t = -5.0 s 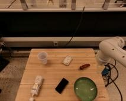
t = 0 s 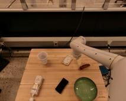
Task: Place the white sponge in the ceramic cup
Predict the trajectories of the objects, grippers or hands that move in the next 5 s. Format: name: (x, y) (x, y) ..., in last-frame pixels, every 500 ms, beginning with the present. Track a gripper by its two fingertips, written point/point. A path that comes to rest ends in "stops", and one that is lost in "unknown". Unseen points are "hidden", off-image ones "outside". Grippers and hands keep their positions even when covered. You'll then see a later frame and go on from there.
white sponge: (67, 61) (67, 61) (67, 61) (67, 61) (67, 61) (68, 61) (68, 60) (69, 60) (69, 60) (70, 60) (70, 60)
robot's right gripper: (79, 66)/(71, 57) (77, 66)/(70, 58) (77, 66)/(69, 59) (77, 67)/(69, 59) (77, 66)/(69, 59) (74, 64)/(66, 57) (71, 65)/(63, 58) (69, 64)/(64, 61) (67, 63)/(66, 62) (69, 61)/(69, 61) (70, 61)/(69, 61)

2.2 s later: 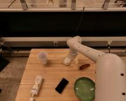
white sponge: (67, 61) (68, 61) (68, 60) (69, 60) (69, 60) (70, 60) (69, 60) (66, 59) (64, 58) (61, 57) (58, 56)
robot's right gripper: (75, 65)/(67, 58) (73, 64)/(65, 57) (70, 65)/(62, 59) (68, 63)/(65, 61) (69, 63)/(68, 63) (70, 62)/(69, 61) (69, 60)/(68, 60) (66, 60)/(66, 59) (63, 59)/(62, 58) (59, 58)/(59, 58) (55, 57)/(55, 57)

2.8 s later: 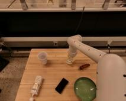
white sponge: (70, 60) (67, 59) (65, 58) (62, 58) (59, 57) (57, 56) (54, 55) (51, 54) (49, 54) (46, 53) (46, 52)
robot's right gripper: (70, 61)/(69, 61) (67, 60)/(66, 60) (64, 59)/(63, 59) (61, 58)/(61, 58) (57, 57)/(56, 57) (54, 57)/(53, 57) (52, 56)/(51, 56) (49, 57)/(48, 56) (48, 56)/(47, 56) (48, 56)/(47, 56) (47, 55)/(46, 55)

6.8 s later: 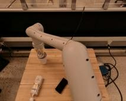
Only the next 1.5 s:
robot's right gripper: (45, 56)/(36, 55) (48, 56)/(35, 55) (48, 55)/(37, 55) (47, 55)/(39, 55)

